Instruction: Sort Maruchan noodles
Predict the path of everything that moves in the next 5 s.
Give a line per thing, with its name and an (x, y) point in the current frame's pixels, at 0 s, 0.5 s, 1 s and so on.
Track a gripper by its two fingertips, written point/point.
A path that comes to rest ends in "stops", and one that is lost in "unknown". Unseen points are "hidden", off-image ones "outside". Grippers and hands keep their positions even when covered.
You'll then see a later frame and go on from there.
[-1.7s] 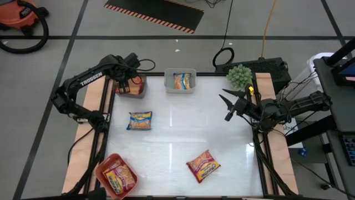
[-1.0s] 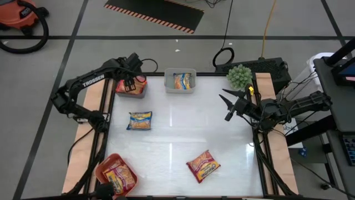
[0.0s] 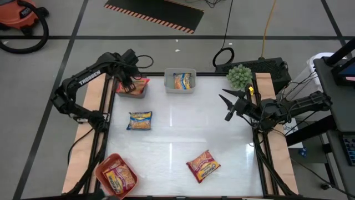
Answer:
robot's left gripper: (126, 81)/(128, 84) (124, 74)/(126, 76) (131, 76)/(133, 78) (148, 90)/(150, 93) (165, 109)/(166, 113) (167, 122)/(167, 125) (166, 133)/(166, 137) (164, 140)/(164, 144) (161, 145)/(161, 149) (162, 149)/(162, 153) (163, 148)/(163, 153)
robot's right gripper: (220, 95)/(223, 90) (220, 95)/(223, 90) (220, 95)/(223, 90) (219, 94)/(222, 90) (204, 115)/(206, 110) (205, 144)/(205, 139) (207, 162)/(207, 157) (212, 168)/(212, 164) (218, 171)/(219, 165) (218, 170)/(219, 162) (216, 165)/(216, 165)

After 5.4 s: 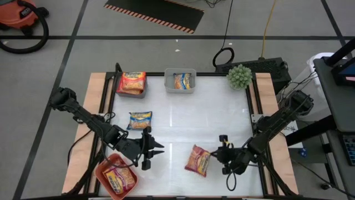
pink noodle packet: (198, 161) (204, 148) (195, 138) (190, 131) (187, 129) (186, 133) (185, 138) (172, 140) (146, 156) (120, 173) (110, 177)
robot's left gripper: (164, 147)/(164, 151) (168, 138)/(168, 142) (170, 129)/(170, 139) (179, 120)/(180, 132) (184, 120)/(184, 131) (184, 125)/(185, 133) (184, 136)/(184, 141) (170, 137)/(170, 143) (146, 151)/(145, 157) (116, 175)/(112, 180) (109, 170)/(105, 174)
robot's right gripper: (211, 155)/(211, 155) (208, 143)/(208, 143) (198, 134)/(198, 134) (192, 124)/(192, 124) (187, 122)/(187, 122) (186, 126)/(186, 126) (187, 131)/(187, 130) (193, 130)/(193, 125) stops

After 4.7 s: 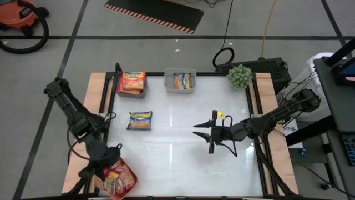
pink noodle packet: (110, 179) (111, 176) (113, 170) (114, 174) (115, 179) (116, 182) (119, 184) stops
robot's left gripper: (109, 177)/(105, 181) (111, 170)/(106, 175) (107, 160)/(102, 165) (115, 172)/(110, 176) (115, 172)/(110, 176) (116, 167)/(110, 173) (120, 165)/(114, 173) (127, 175)/(121, 184) (131, 152)/(131, 161) (119, 150)/(122, 158) (128, 163)/(129, 172)

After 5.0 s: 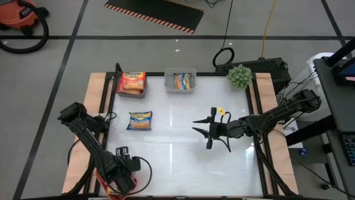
robot's left gripper: (128, 163)/(129, 172) (123, 159)/(123, 169) (133, 154)/(133, 163) (148, 133)/(150, 143) (150, 125)/(149, 135) (143, 113)/(144, 122) (143, 111)/(144, 121) (143, 112)/(144, 121) (143, 112)/(144, 121) (146, 114)/(147, 123) (144, 115)/(146, 123)
robot's right gripper: (192, 127)/(193, 122) (192, 128)/(193, 123) (188, 124)/(189, 119) (167, 126)/(168, 122) (164, 124)/(166, 120) (165, 126)/(167, 123) (155, 133)/(157, 128) (152, 133)/(154, 127) (151, 132)/(153, 127) (151, 131)/(151, 130) (154, 134)/(154, 134)

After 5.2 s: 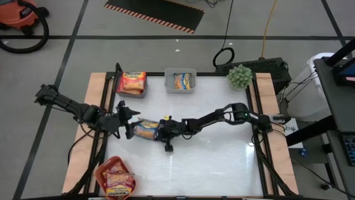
blue noodle packet: (146, 129) (146, 131) (146, 131) (146, 131) (146, 131) (146, 131) (152, 130) (158, 129) stops
robot's left gripper: (141, 113)/(143, 121) (134, 120)/(137, 126) (130, 128)/(133, 134) (144, 126)/(146, 133) (142, 118)/(145, 124) (130, 125)/(132, 130) (143, 123)/(144, 127) (148, 121)/(149, 124) stops
robot's right gripper: (155, 140)/(155, 140) (162, 137)/(162, 134) (163, 122)/(164, 117) (164, 124)/(164, 119) (165, 128)/(164, 123) (164, 122)/(164, 117) (163, 122)/(164, 118) (165, 123)/(166, 118) (170, 129)/(170, 121) (171, 135)/(170, 128) (168, 136)/(168, 128)

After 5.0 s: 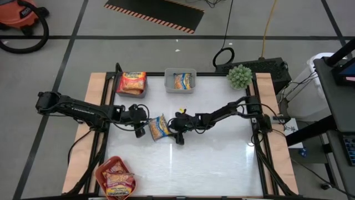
blue noodle packet: (159, 128) (158, 126) (160, 116) (167, 92) (175, 74) (177, 73) (179, 76) (180, 79) stops
robot's left gripper: (147, 120)/(148, 124) (147, 120)/(148, 124) (147, 121)/(148, 124) (154, 118)/(154, 122) (157, 108)/(158, 112) (155, 98)/(156, 102) (155, 99)/(156, 103) (156, 103)/(157, 107) (156, 101)/(157, 105) (149, 100)/(150, 104) (144, 110)/(144, 110)
robot's right gripper: (168, 136)/(168, 128) (168, 130)/(168, 128) (169, 119)/(169, 119) (175, 91)/(175, 91) (183, 70)/(183, 70) (185, 69)/(185, 69) (184, 75)/(184, 75) (189, 73)/(191, 71) (187, 71)/(190, 67) (183, 82)/(183, 81) (181, 99)/(181, 99)

